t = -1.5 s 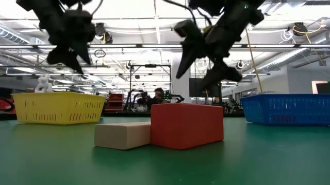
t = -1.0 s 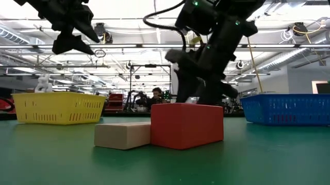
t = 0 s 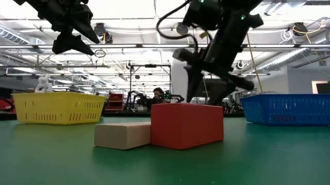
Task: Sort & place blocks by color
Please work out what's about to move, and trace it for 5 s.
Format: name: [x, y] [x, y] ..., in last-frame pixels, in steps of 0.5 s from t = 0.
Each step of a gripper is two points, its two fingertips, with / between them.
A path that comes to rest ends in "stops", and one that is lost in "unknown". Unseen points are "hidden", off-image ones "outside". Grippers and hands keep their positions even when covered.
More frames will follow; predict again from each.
orange block: hidden hidden hidden hidden hidden hidden hidden [146, 41] [144, 23] [143, 8] [144, 6]
robot's left gripper: [94, 55]/[99, 43] [94, 55]/[99, 44] [94, 55]/[99, 44] [94, 55]/[99, 45] [94, 55]/[99, 45] [94, 55]/[100, 45] [95, 55]/[100, 45] [108, 39]/[112, 27] [126, 13]/[126, 1] [134, 20]/[136, 5] [145, 15]/outside
robot's right gripper: [187, 109]/[204, 116] [176, 118]/[193, 125] [191, 112]/[207, 117] [188, 94]/[203, 101] [179, 104]/[194, 109] [179, 112]/[193, 116] [175, 123]/[181, 125] [157, 91]/[159, 93] [140, 17]/[141, 20] [139, 8]/[139, 11] [139, 3]/[139, 6]

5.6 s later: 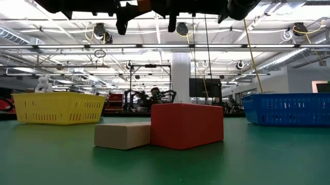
orange block: [144, 4] [144, 3] [146, 3] [147, 3] hidden hidden hidden hidden [147, 1] [145, 3] [115, 45]
robot's left gripper: [152, 10]/outside [152, 9]/outside [152, 10]/outside [152, 9]/outside [152, 9]/outside [152, 13]/outside [152, 11]/outside [153, 7]/outside [152, 2]/outside [151, 5]/outside [125, 45]/[125, 33]
robot's right gripper: outside/[139, 1] [141, 2]/[141, 4] [142, 4]/[143, 8] [145, 5]/[145, 8] [146, 6]/[146, 9] [145, 1]/[146, 4] outside [142, 1]/[143, 3] outside/[143, 1] [149, 3]/[149, 15] [182, 4]/[184, 25]

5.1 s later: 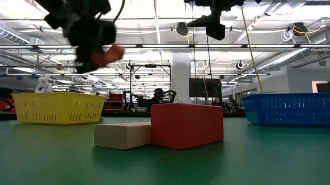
orange block: [107, 55] [74, 81] hidden hidden hidden hidden hidden hidden hidden hidden hidden
red arch block: [187, 125] [187, 125] [187, 125] [187, 125] [187, 125] [185, 124] [182, 122] [180, 75] [199, 28] [269, 59] [280, 88]
beige rectangular block: [123, 135] [123, 135] [123, 135] [123, 135] [123, 135] [118, 134] [115, 133] stops
robot's left gripper: [106, 62]/[107, 50] [55, 96]/[57, 91] [55, 97]/[59, 91] [90, 66]/[95, 46] [104, 3]/outside outside outside outside [101, 2]/outside [124, 23]/outside [137, 42]/[143, 25]
robot's right gripper: [184, 8]/[186, 29] [185, 29]/[189, 51] [191, 23]/[193, 48] [222, 3]/[208, 35] [202, 47]/[177, 66] [197, 129]/[174, 124] [191, 134]/[174, 128] [180, 111]/[176, 114] [197, 34]/[197, 41] [265, 62]/[270, 65] [284, 104]/[291, 106]

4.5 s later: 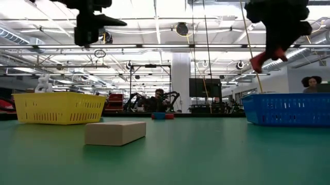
red arch block: [269, 59] [280, 88] hidden hidden hidden hidden hidden hidden hidden hidden hidden
small blue block: [159, 116] [159, 116] [159, 116] [159, 116] [159, 116] [159, 116] [160, 116] [162, 116] [164, 112] [164, 85] [118, 81]
robot's left gripper: [124, 23]/outside [137, 42]/[143, 25] [140, 47]/[146, 33] [142, 53]/[146, 47] [143, 87]/[149, 83] [148, 93]/[151, 93] [158, 104]/[160, 106] [158, 117]/[160, 119] [160, 117]/[161, 118] [161, 89]/[163, 88] [115, 82]/[119, 81]
robot's right gripper: [265, 62]/[270, 65] [284, 104]/[291, 106] [274, 104]/[284, 109] [255, 72]/[271, 85] [214, 54]/[223, 66] [198, 67]/[207, 73] [202, 73]/[210, 77] [203, 74]/[212, 78] [204, 74]/[213, 78] [206, 78]/[215, 81] [202, 72]/[211, 78]

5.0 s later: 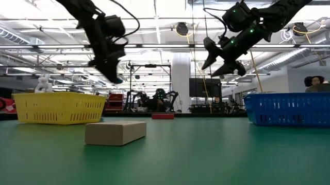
robot's left gripper: [115, 82]/[119, 81] [83, 99]/[88, 99] [81, 108]/[89, 108] [85, 104]/[96, 103] [110, 76]/[119, 73] [121, 63]/[130, 58] [122, 62]/[131, 57] [122, 62]/[131, 57] [122, 62]/[131, 57] [123, 61]/[132, 56] [124, 61]/[133, 55]
robot's right gripper: [202, 72]/[211, 78] [184, 69]/[191, 77] [179, 82]/[187, 88] [182, 84]/[190, 88] [178, 75]/[185, 79] [168, 97]/[176, 98] [165, 108]/[169, 107] [164, 117]/[169, 115] [163, 116]/[169, 116] [165, 121]/[170, 120] [166, 119]/[168, 120]

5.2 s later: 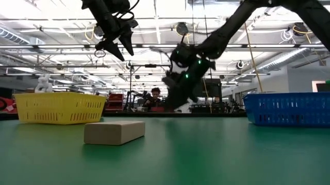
long red block: [162, 109] [196, 76] [223, 49] hidden hidden hidden hidden hidden hidden hidden hidden
robot's left gripper: [124, 61]/[133, 55] [124, 61]/[132, 56] [128, 58]/[136, 52] [131, 53]/[138, 46] [131, 48]/[136, 37] [142, 48]/[153, 28] [127, 35]/[142, 8] [108, 54]/[129, 25] [107, 24]/outside outside outside
robot's right gripper: [165, 114]/[168, 115] [186, 76]/[189, 78] [238, 52]/[242, 57] [294, 90]/[300, 94] [300, 107]/[311, 111] [289, 94]/[296, 103] [261, 38]/[262, 57] [221, 2]/[217, 23] [195, 19]/[191, 39] [156, 46]/[149, 56] [130, 76]/[116, 79]

